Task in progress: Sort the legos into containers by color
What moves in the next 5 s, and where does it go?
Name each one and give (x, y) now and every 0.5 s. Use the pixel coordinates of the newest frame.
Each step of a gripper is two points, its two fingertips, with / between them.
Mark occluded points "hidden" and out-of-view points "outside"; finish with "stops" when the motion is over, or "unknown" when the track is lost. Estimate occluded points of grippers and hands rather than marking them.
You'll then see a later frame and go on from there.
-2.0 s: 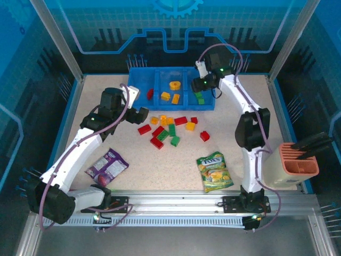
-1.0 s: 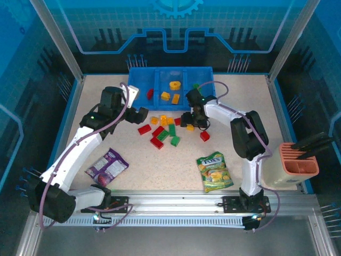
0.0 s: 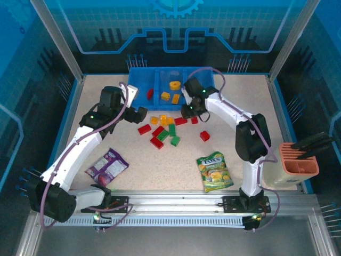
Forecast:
robot's left gripper: (124, 100)/(143, 109) (124, 100)/(143, 109) (124, 104)/(143, 112) (129, 119)/(144, 127) (134, 119)/(146, 130) (137, 123)/(146, 133) (142, 129)/(146, 133) (141, 114)/(145, 117) (134, 85)/(139, 86) (138, 85)/(144, 86) (138, 81)/(149, 82)
robot's right gripper: (186, 116)/(191, 114) (167, 88)/(172, 85) (164, 93)/(171, 87) (162, 89)/(170, 81) (172, 89)/(181, 82) (182, 87)/(191, 81) (184, 88)/(194, 82) (192, 95)/(203, 91) (185, 122)/(194, 117) (173, 143)/(182, 134) (172, 144)/(180, 135)

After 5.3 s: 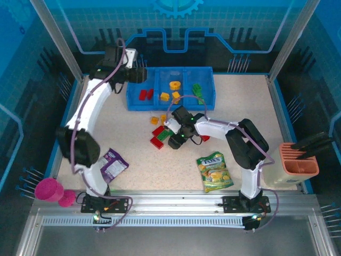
long green lego brick: hidden hidden (172, 130) (172, 130) (172, 130) (172, 130) (172, 130) (172, 130) (173, 130) (177, 131) (191, 122)
robot's left gripper: (131, 73)/(144, 74) (122, 90)/(137, 93) (122, 99)/(137, 103) (122, 98)/(137, 102) (121, 99)/(137, 103) (121, 98)/(137, 103) (119, 98)/(135, 103) stops
robot's right gripper: (172, 145)/(179, 137) (176, 144)/(180, 139) (193, 95)/(199, 91) (194, 88)/(200, 85) (199, 83)/(206, 80) (198, 85)/(207, 82) (183, 112)/(195, 110) (169, 124)/(179, 124) (168, 127)/(178, 126) (172, 128)/(177, 127) (186, 125)/(191, 123)

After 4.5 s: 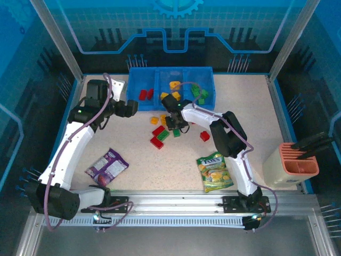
long green lego brick: (176, 131) (190, 124) (204, 91) hidden hidden hidden (201, 82) stops
robot's right gripper: (172, 128)/(177, 127) (185, 127)/(190, 125) (200, 84)/(204, 83) (196, 74)/(200, 73) (195, 73)/(202, 71) (194, 79)/(204, 75) (166, 102)/(177, 98) (158, 125)/(170, 119) (157, 136)/(169, 129) (158, 138)/(169, 131) (163, 140)/(170, 135)

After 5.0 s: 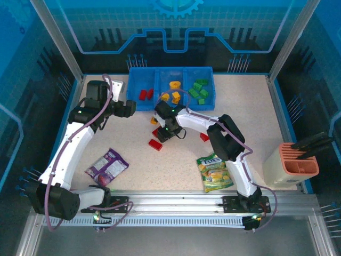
long red lego brick: (155, 145) (155, 145) (155, 145) (155, 145) (155, 145) (155, 145) (151, 149) (144, 154) stops
robot's left gripper: (114, 99)/(132, 104) (114, 99)/(132, 104) (114, 99)/(132, 104) (114, 99)/(132, 104) (114, 100)/(133, 105) (114, 100)/(133, 105) (114, 100)/(133, 105) (115, 100)/(133, 105) (115, 100)/(133, 105) (116, 106)/(134, 110) (131, 130)/(148, 133)
robot's right gripper: (162, 140)/(170, 135) (165, 137)/(169, 135) (169, 133)/(171, 132) (164, 135)/(173, 129) (158, 135)/(164, 128) (158, 140)/(164, 132) (163, 144)/(167, 135) (165, 139)/(167, 135) (191, 105)/(195, 102) (198, 81)/(203, 79) (196, 86)/(202, 83)

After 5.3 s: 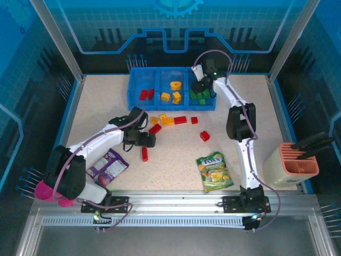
long red lego brick: (144, 154) (144, 154) (146, 146) hidden hidden (137, 101) stops
robot's left gripper: (136, 141)/(151, 143) (142, 151)/(154, 153) (144, 156)/(148, 156) (139, 107)/(143, 107) (137, 86)/(140, 86) (136, 81)/(146, 82) (134, 72)/(147, 72) (124, 67)/(140, 68) (112, 92)/(129, 94) (108, 107)/(125, 109) (114, 114)/(130, 117)
robot's right gripper: (194, 88)/(202, 84) (193, 75)/(202, 70) (196, 78)/(206, 73) (203, 109)/(214, 104) (203, 129)/(214, 126) (201, 136)/(214, 132) (201, 137)/(210, 135) (203, 139)/(208, 137) (198, 123)/(202, 121) (156, 79)/(160, 76) (143, 84)/(146, 79)

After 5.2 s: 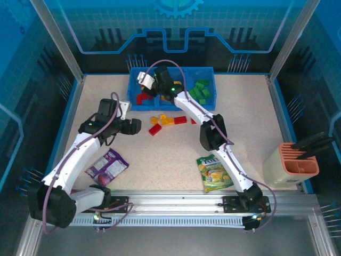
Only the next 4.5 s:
long red lego brick: (155, 130) (155, 130) (155, 130) (156, 130) (157, 132) hidden hidden hidden hidden (149, 85)
robot's left gripper: (123, 121)/(138, 124) (133, 126)/(148, 130) (144, 129)/(157, 135) (153, 126)/(162, 131) (155, 131)/(160, 133) (151, 118)/(156, 120) (138, 89)/(143, 90) (140, 88)/(144, 88) (137, 91)/(147, 92) (147, 110)/(157, 112)
robot's right gripper: (142, 88)/(145, 82) (143, 91)/(145, 82) (149, 87)/(154, 74) (170, 90)/(181, 76) (186, 94)/(201, 82) (207, 97)/(223, 91) (202, 112)/(216, 107) (194, 120)/(206, 116) stops

